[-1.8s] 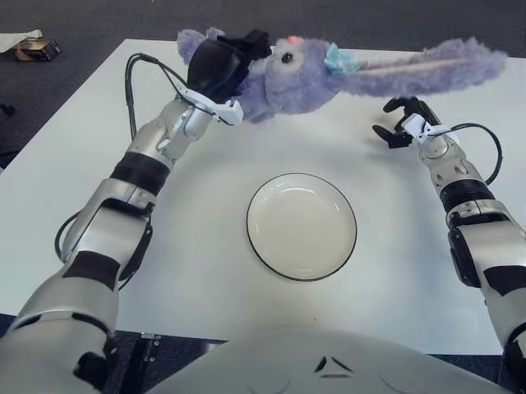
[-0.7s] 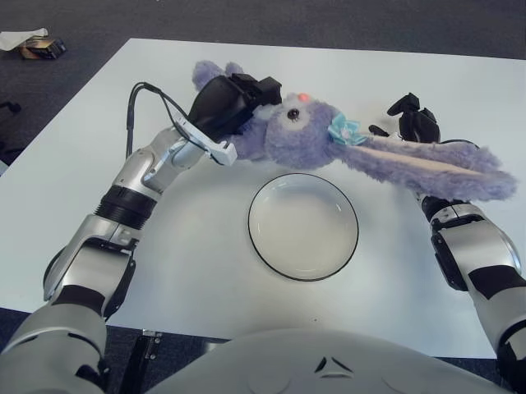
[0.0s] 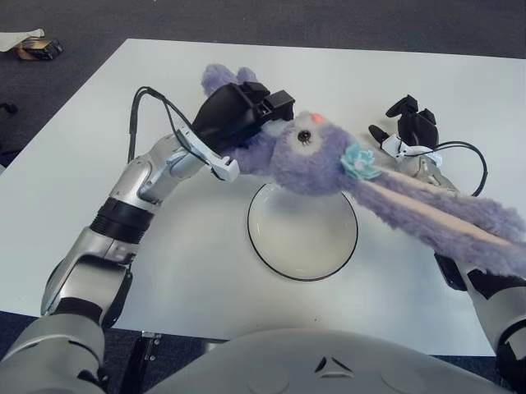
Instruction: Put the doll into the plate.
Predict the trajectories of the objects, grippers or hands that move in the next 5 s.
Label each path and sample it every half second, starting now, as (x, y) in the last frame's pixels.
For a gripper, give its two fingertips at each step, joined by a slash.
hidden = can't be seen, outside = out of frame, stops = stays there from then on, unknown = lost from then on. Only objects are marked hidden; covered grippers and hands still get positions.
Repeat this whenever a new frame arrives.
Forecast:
purple plush rabbit doll: (333, 163) (338, 180) (343, 187) (348, 195) (350, 201) (353, 206) (351, 216) (349, 218) (348, 217) (343, 215) (341, 215)
left gripper: (251, 146)/(282, 123) (256, 154)/(291, 133) (261, 159)/(299, 137) (266, 163)/(307, 140) (270, 167)/(312, 146) (274, 171)/(317, 153) (272, 178)/(320, 165) (270, 180)/(321, 169) (268, 181)/(320, 170) (260, 183)/(318, 172) (242, 183)/(325, 164)

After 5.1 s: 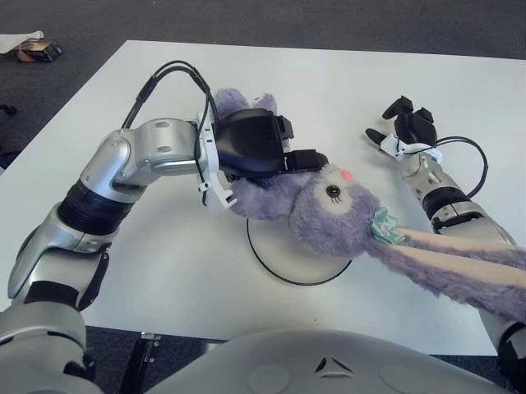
left gripper: (238, 182)/(327, 162) (240, 193)/(336, 164) (241, 203)/(346, 165) (230, 192)/(341, 148) (212, 178)/(328, 132) (184, 155)/(310, 101) (180, 128)/(272, 73) (182, 101)/(230, 47) (184, 82)/(194, 36) (182, 92)/(185, 85) (196, 112)/(198, 106)
right gripper: (366, 130)/(382, 117) (366, 130)/(383, 117) (366, 130)/(383, 117) (367, 130)/(383, 117) (367, 130)/(384, 117) (369, 129)/(386, 116) (370, 129)/(386, 116) (369, 130)/(386, 116) (370, 130)/(386, 117) (373, 128)/(390, 117) (394, 118)/(403, 116)

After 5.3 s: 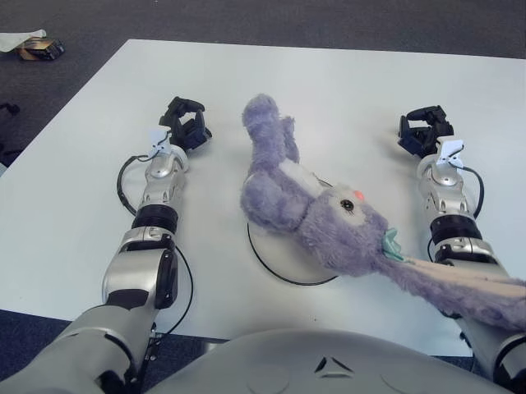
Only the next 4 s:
purple plush rabbit doll: (344, 226) (342, 232) stops
left gripper: (201, 114)/(204, 108) (207, 117)/(213, 111) (213, 119)/(218, 113) (217, 123)/(223, 116) (219, 130)/(226, 122) (220, 134)/(227, 125) (219, 135)/(225, 125) stops
right gripper: (403, 117)/(407, 117) (400, 125)/(404, 121) (399, 130)/(403, 126) (398, 137)/(401, 132) (394, 142)/(398, 136) (392, 144)/(396, 138) (394, 145)/(397, 140) stops

